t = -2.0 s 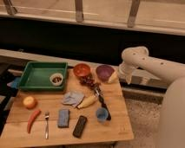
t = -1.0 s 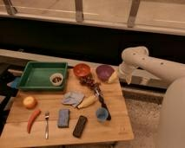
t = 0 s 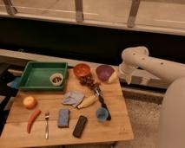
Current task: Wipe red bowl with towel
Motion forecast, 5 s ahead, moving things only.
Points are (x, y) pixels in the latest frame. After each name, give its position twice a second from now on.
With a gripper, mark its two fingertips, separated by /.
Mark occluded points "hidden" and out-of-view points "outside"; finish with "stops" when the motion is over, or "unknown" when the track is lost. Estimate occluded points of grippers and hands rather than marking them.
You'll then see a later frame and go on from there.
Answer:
robot's right gripper: (112, 81)/(129, 82) (108, 81)/(125, 80) (93, 82)/(110, 80) (84, 89)/(101, 85) (81, 90)/(98, 86) (71, 92)/(87, 87) (64, 91)/(80, 86) (62, 91)/(78, 86) (59, 91)/(74, 85) (60, 94)/(75, 88) (63, 96)/(78, 91)

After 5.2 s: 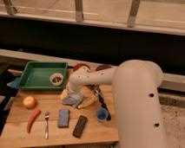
light blue towel: (73, 99) (67, 100) (67, 97) (66, 85) (71, 74) (76, 66) (78, 65) (83, 66) (84, 67) (85, 69) (86, 70)
robot's right gripper: (64, 97)/(78, 92) (67, 96)/(73, 94) (69, 92)/(70, 91) (70, 81)/(71, 81) (76, 69)/(77, 69) (80, 63)/(81, 63) (81, 61)/(82, 61) (88, 60)/(89, 60) (87, 64)/(88, 64) (88, 65)/(89, 65) (90, 69)/(90, 69)

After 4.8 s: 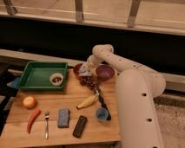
light blue towel: (86, 70) (86, 70) (85, 70) (84, 69) (83, 69) (80, 67) (83, 69) (84, 66) (81, 66) (82, 69) (82, 68)
robot's right gripper: (89, 68)/(90, 68) (91, 67)/(92, 67) (84, 65)/(85, 65) (83, 67)/(84, 67) (87, 66)/(88, 66) (82, 64)/(83, 64) (87, 68)/(87, 68) (89, 61)/(90, 61) (84, 63)/(84, 63) (86, 67)/(87, 67) (87, 61)/(88, 61)

